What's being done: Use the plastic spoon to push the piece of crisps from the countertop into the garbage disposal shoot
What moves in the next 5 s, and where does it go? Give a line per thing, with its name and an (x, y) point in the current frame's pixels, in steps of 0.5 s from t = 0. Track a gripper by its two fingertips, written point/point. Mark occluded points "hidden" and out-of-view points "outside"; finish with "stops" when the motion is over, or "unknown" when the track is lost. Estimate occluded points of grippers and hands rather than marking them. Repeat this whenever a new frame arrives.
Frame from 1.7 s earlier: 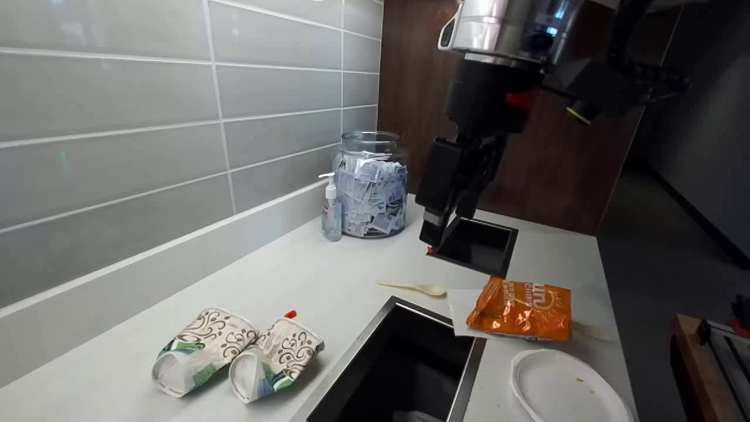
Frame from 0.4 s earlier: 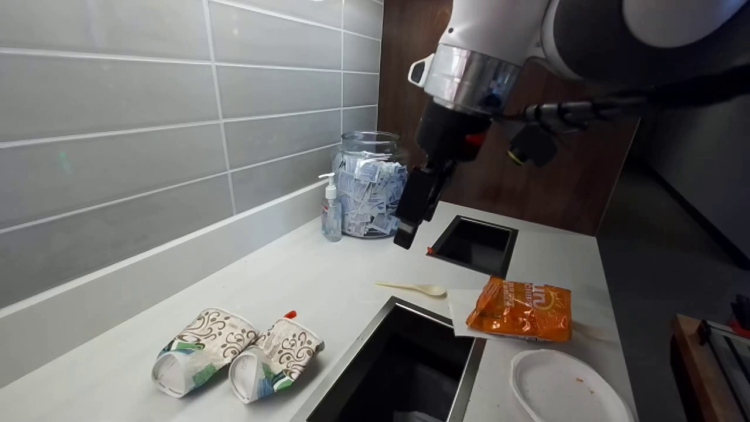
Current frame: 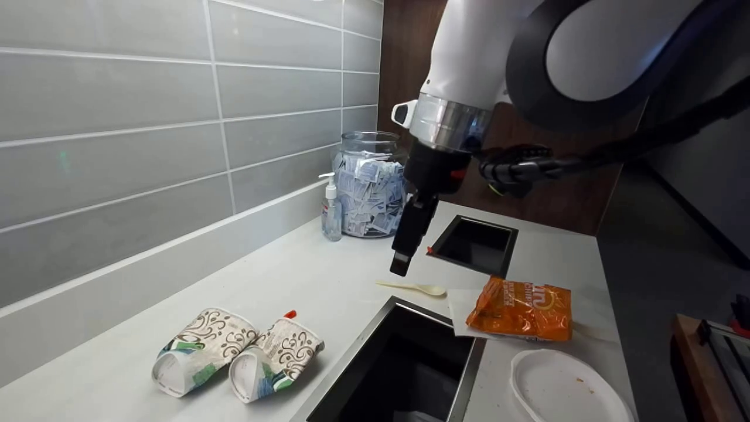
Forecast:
gripper: (411, 244)/(398, 273) (410, 241)/(398, 269) (412, 244)/(404, 271) (405, 250)/(399, 276) (407, 246)/(399, 272) (409, 255)/(400, 281) (408, 260)/(398, 286) (411, 263)/(402, 289) (411, 266)/(403, 290) (410, 273)/(404, 290) (408, 277)/(404, 290)

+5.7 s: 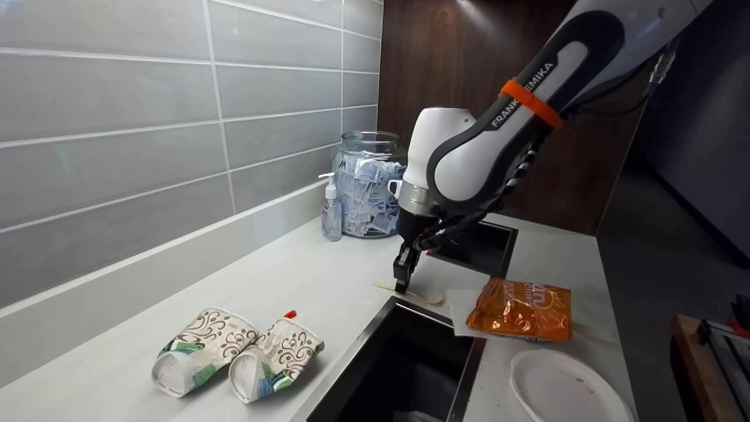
cream plastic spoon: (411, 293) (395, 297) (383, 303) (377, 306) (371, 314) (373, 331) (379, 337) (380, 338) (395, 366) (441, 407) hidden
gripper: (402, 289)/(400, 292) (390, 293)/(388, 296) (369, 302)/(368, 304) (369, 303)/(368, 306) (366, 309)/(365, 312) (358, 323)/(359, 327) (369, 333)/(371, 337) (370, 332)/(372, 336) (381, 361)/(387, 365) (442, 412)/(457, 418) outside

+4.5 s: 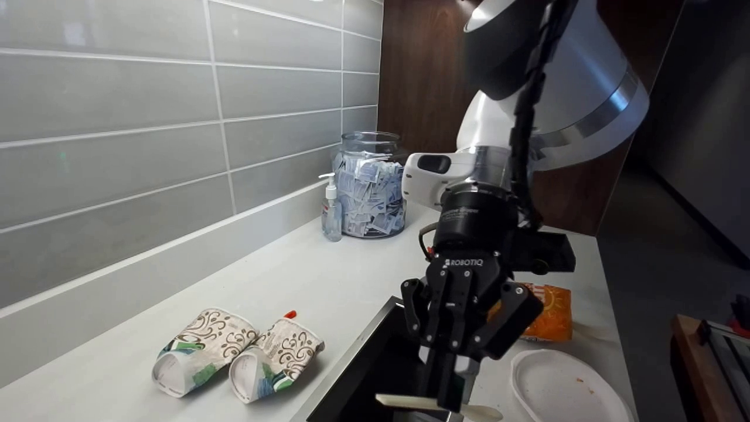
gripper: (437, 408)/(451, 413) outside outside outside outside outside outside outside outside outside outside

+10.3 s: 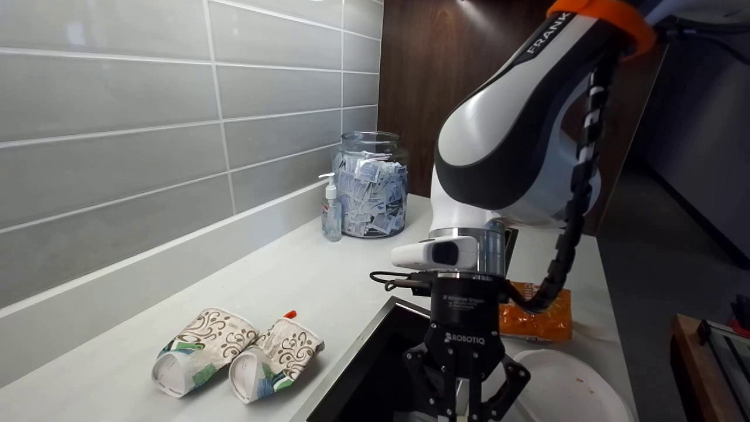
cream plastic spoon: hidden hidden hidden (423, 410) (403, 380) (383, 350) (374, 323) (374, 298) (382, 271) (399, 254) (408, 253)
gripper: outside outside outside outside outside (380, 365)/(390, 370) (362, 304)/(368, 310) (360, 303)/(366, 309) (374, 268)/(377, 273) (392, 250)/(394, 255) (400, 249)/(401, 253)

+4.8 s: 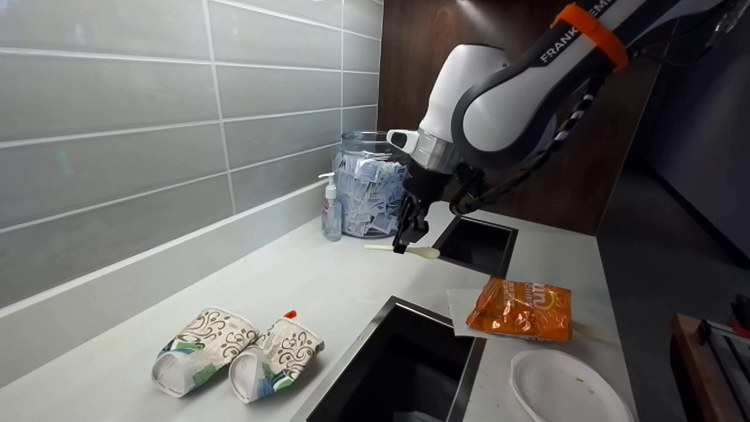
cream plastic spoon: (405, 250) (412, 259) (418, 268) (419, 273) (419, 278) (420, 282) (421, 287) stops
gripper: (397, 248)/(398, 252) (405, 254)/(406, 258) (410, 266)/(411, 270) (411, 273)/(411, 276) (411, 277)/(411, 280) (412, 279)/(412, 282) (411, 281)/(412, 288) (410, 268)/(410, 290) (416, 254)/(413, 278) (443, 245)/(441, 268) (478, 240)/(475, 262)

